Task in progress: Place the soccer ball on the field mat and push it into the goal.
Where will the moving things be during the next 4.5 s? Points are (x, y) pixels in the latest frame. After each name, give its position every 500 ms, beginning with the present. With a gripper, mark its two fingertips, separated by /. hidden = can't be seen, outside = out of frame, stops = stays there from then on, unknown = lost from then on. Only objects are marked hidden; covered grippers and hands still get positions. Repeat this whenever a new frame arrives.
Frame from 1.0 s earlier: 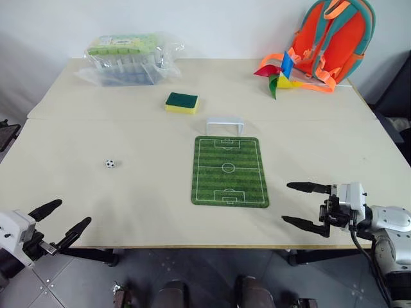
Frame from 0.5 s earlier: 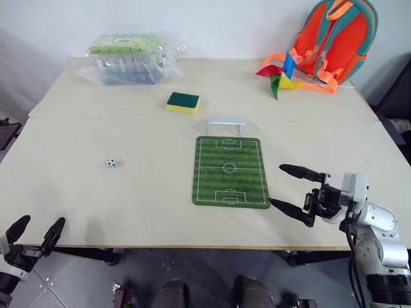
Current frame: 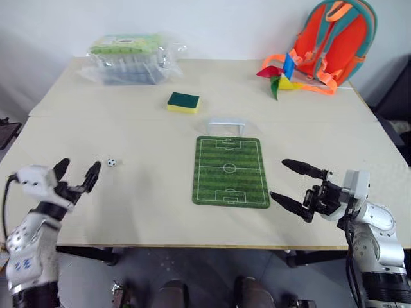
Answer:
small black-and-white soccer ball: (110, 164) (110, 164) (158, 177) (205, 190) (230, 196) (232, 194) (233, 193) (233, 193) (234, 192) (236, 191)
left gripper: (68, 159)/(100, 162) (102, 155)/(128, 159) (156, 170)/(172, 177) (210, 185)/(216, 194) (238, 192)/(240, 204) (242, 186)/(245, 204) (223, 189)/(225, 204) (209, 203)/(210, 210) (237, 201)/(237, 205) (243, 195)/(243, 199)
right gripper: (282, 162)/(270, 193) (286, 162)/(270, 188) (306, 176)/(292, 205) (327, 190)/(314, 222) (330, 198)/(316, 230) (321, 191)/(304, 222) (317, 188)/(299, 220) (323, 195)/(306, 226) (333, 206)/(317, 237) (336, 213)/(320, 244)

